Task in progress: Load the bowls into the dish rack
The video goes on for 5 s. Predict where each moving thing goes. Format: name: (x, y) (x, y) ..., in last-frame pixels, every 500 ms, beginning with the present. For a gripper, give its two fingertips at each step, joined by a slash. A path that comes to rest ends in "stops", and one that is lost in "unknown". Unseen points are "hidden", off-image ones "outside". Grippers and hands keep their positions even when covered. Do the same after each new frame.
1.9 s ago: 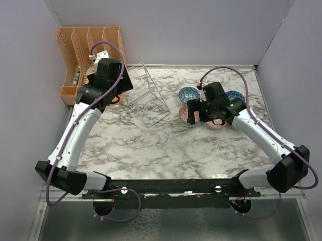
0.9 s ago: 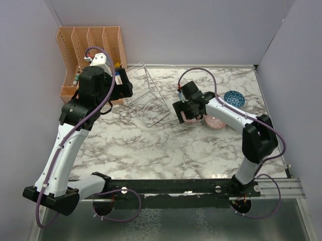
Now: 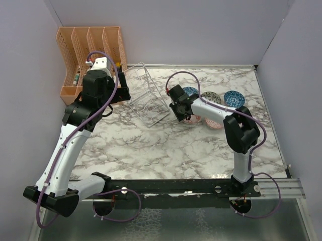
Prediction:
red-patterned bowl with grey floral outside: (191, 114) (181, 112) (171, 110) (156, 108) (153, 102) stops
robot's left gripper: (107, 92)/(127, 89) (106, 93)/(126, 90) (108, 89)/(129, 87) (108, 97)/(128, 95) (112, 105)/(132, 104) (115, 109)/(134, 108) (115, 110)/(134, 111) stops
robot's right gripper: (180, 119)/(184, 117) (180, 114)/(181, 113) (171, 108)/(171, 108) (148, 104)/(149, 105) (151, 96)/(151, 97) (156, 98)/(156, 99) (154, 99)/(154, 100) (153, 102)/(153, 103) (155, 105)/(157, 113) (151, 99)/(153, 107) (149, 93)/(151, 100)

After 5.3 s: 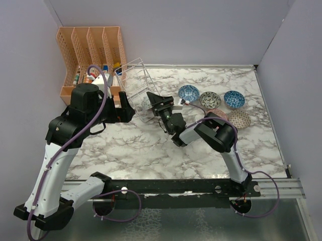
pink bowl with dotted white outside: (216, 118) (216, 118) (216, 118) hidden hidden (216, 118) (216, 119) (215, 117) (192, 105) (147, 86) (146, 84)
robot's left gripper: (115, 111)/(135, 112) (115, 110)/(135, 111) (115, 108)/(134, 108) (113, 103)/(133, 103) (110, 103)/(130, 103) (109, 106)/(129, 105) (109, 108)/(130, 106) (109, 108)/(130, 107) (107, 105)/(128, 104) (103, 106)/(125, 107) (102, 108)/(124, 109)
robot's right gripper: (147, 93)/(149, 100) (151, 97)/(153, 105) (156, 99)/(161, 109) (179, 93)/(195, 101) (202, 112)/(217, 112) (198, 117)/(210, 116) (202, 119)/(209, 119) (207, 120)/(208, 120) (185, 93)/(185, 94) (143, 82)/(144, 82) (143, 79)/(143, 79)

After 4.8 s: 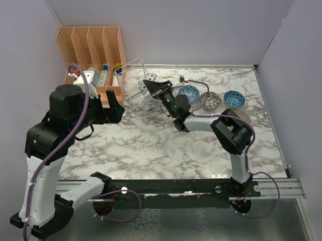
pink bowl with dotted white outside: (147, 84) (146, 84) (146, 90) (147, 94) stops
robot's right gripper: (144, 81)/(144, 81) (144, 79)/(144, 79) (145, 85)/(145, 86) (145, 88)/(145, 89) (145, 88)/(145, 91) (145, 88)/(146, 93) (146, 88)/(147, 94) (148, 88)/(149, 96) (151, 89)/(152, 98) (156, 93)/(158, 102) (184, 91)/(192, 99)

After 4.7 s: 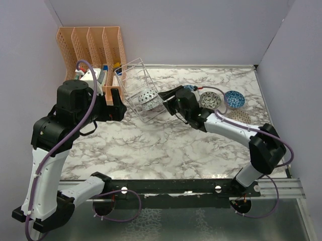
brown lattice-patterned bowl: (239, 119) (239, 119) (239, 119) (239, 119) (239, 119) (230, 115) (175, 92) (145, 78) (142, 78) (140, 84) (141, 86)
robot's left gripper: (104, 106)/(126, 108) (104, 104)/(126, 105) (105, 104)/(126, 106) (105, 106)/(127, 107) (106, 105)/(128, 106) (106, 102)/(127, 103) (100, 100)/(123, 100) (94, 103)/(117, 104) stops
robot's right gripper: (161, 93)/(165, 102) (214, 96)/(225, 104) (223, 112)/(233, 115) (226, 116)/(236, 118) (228, 119)/(231, 120) (223, 109)/(224, 110) (163, 90)/(163, 90) (143, 72)/(143, 72) (141, 72)/(141, 72) (139, 79)/(139, 80) (141, 81)/(141, 82)

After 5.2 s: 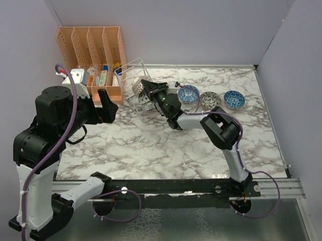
blue bowl with red diamond outside: (234, 99) (234, 99) (234, 99) (234, 99) (234, 99) (234, 99) (234, 99) (235, 100) (221, 95) (177, 82) (142, 73)
robot's left gripper: (94, 105)/(117, 106) (96, 105)/(119, 106) (97, 104)/(120, 105) (96, 103)/(119, 104) (95, 101)/(118, 102) (101, 100)/(123, 101) (106, 96)/(127, 96) (109, 93)/(131, 93) (109, 93)/(131, 93) (107, 92)/(128, 93) (97, 95)/(120, 96)
robot's right gripper: (143, 80)/(143, 81) (144, 80)/(144, 83) (145, 83)/(145, 88) (150, 88)/(150, 94) (167, 86)/(173, 95) (221, 84)/(233, 90) (222, 90)/(232, 93) (224, 96)/(229, 98) (228, 95)/(229, 95) (194, 63)/(195, 64) (143, 69)/(143, 70)

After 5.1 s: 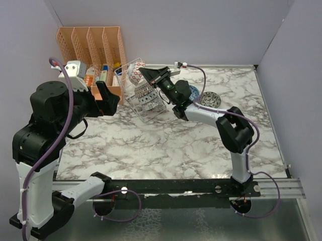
blue bowl with red diamond outside: (136, 72) (137, 76) (138, 79) (140, 81) stops
robot's left gripper: (96, 96)/(119, 97) (95, 98)/(118, 99) (96, 99)/(119, 100) (97, 99)/(120, 100) (97, 99)/(120, 100) (98, 99)/(120, 100) (97, 97)/(120, 97) (101, 96)/(123, 96) (104, 94)/(126, 94) stops
robot's right gripper: (141, 68)/(141, 68) (140, 72)/(140, 73) (141, 76)/(141, 76) (142, 80)/(142, 82) (142, 81)/(142, 85) (148, 85)/(148, 90) (170, 83)/(177, 90) (197, 97)/(210, 98) (200, 102)/(211, 100) (202, 104)/(207, 103) (205, 104)/(206, 104)

